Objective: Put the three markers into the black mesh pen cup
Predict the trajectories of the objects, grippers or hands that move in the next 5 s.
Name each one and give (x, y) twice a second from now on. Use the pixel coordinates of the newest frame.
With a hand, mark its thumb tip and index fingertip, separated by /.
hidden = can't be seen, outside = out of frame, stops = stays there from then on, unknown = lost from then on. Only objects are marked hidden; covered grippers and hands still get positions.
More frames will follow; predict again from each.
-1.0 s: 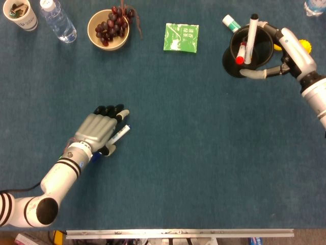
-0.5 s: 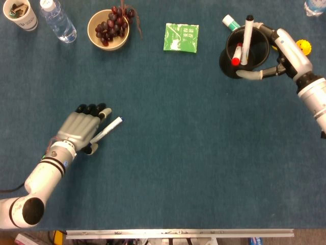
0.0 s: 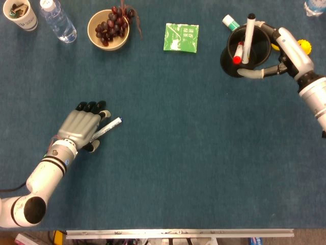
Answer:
blue-capped white marker: (101, 133) (100, 136) (100, 140) (100, 142) (101, 142) (101, 143) (102, 143) (102, 144) (103, 144) (104, 138) (104, 128)
black mesh pen cup: (246, 51) (247, 50) (247, 49) (247, 49) (250, 49) (250, 49) (252, 49) (252, 49) (251, 50) (251, 50) (240, 58)
red-capped white marker: (239, 52) (240, 51) (240, 50) (241, 50) (244, 49) (244, 50) (246, 49) (247, 49) (246, 50) (245, 50) (233, 60)
black-capped white marker: (249, 39) (250, 38) (250, 37) (251, 37) (255, 36) (254, 37) (257, 37) (257, 37) (256, 38) (256, 38) (243, 45)
left five-fingered robot hand: (98, 141)/(109, 114) (100, 140)/(109, 121) (105, 142)/(110, 131) (112, 145)/(119, 133) (116, 143)/(123, 130) (114, 145)/(120, 132) (116, 148)/(122, 136) (116, 147)/(121, 137) (117, 147)/(121, 138) (119, 144)/(122, 136) (117, 131)/(120, 122)
right five-fingered robot hand: (238, 71)/(251, 24) (239, 70)/(252, 23) (239, 69)/(252, 22) (240, 69)/(253, 22) (243, 69)/(256, 22) (242, 69)/(256, 23) (244, 69)/(258, 22) (245, 69)/(258, 22) (244, 69)/(258, 23) (243, 70)/(257, 23) (232, 78)/(244, 31)

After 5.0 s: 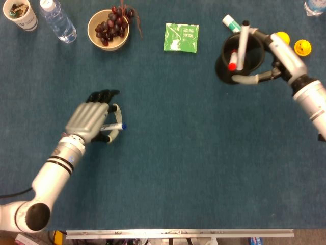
blue-capped white marker: (104, 128) (97, 98) (90, 74) (104, 77) (120, 90) (137, 100) (159, 98) (171, 102) (179, 107) (186, 110) (187, 110)
black mesh pen cup: (240, 58) (200, 81) (166, 104) (144, 110) (133, 111) (135, 110) (151, 105) (164, 109) (172, 112) (179, 114) (180, 114)
red-capped white marker: (233, 60) (194, 84) (161, 107) (140, 113) (129, 114) (131, 113) (146, 109) (158, 113) (166, 118) (173, 121) (175, 121)
black-capped white marker: (243, 45) (200, 69) (166, 92) (145, 99) (133, 100) (133, 98) (144, 91) (158, 97) (167, 104) (174, 108) (175, 107)
left five-fingered robot hand: (117, 131)/(120, 122) (102, 95)/(105, 89) (91, 72)/(91, 62) (102, 74)/(103, 62) (117, 84)/(119, 73) (128, 94)/(131, 78) (118, 96)/(123, 61) (112, 101)/(117, 65) (111, 107)/(117, 72) (110, 107)/(115, 73) (97, 104)/(102, 70)
right five-fingered robot hand: (232, 78)/(244, 31) (195, 101)/(201, 55) (164, 121)/(166, 78) (143, 127)/(144, 85) (132, 128)/(133, 86) (133, 127)/(134, 85) (150, 123)/(146, 82) (163, 125)/(159, 87) (171, 130)/(165, 93) (183, 131)/(172, 92) (207, 125)/(196, 77)

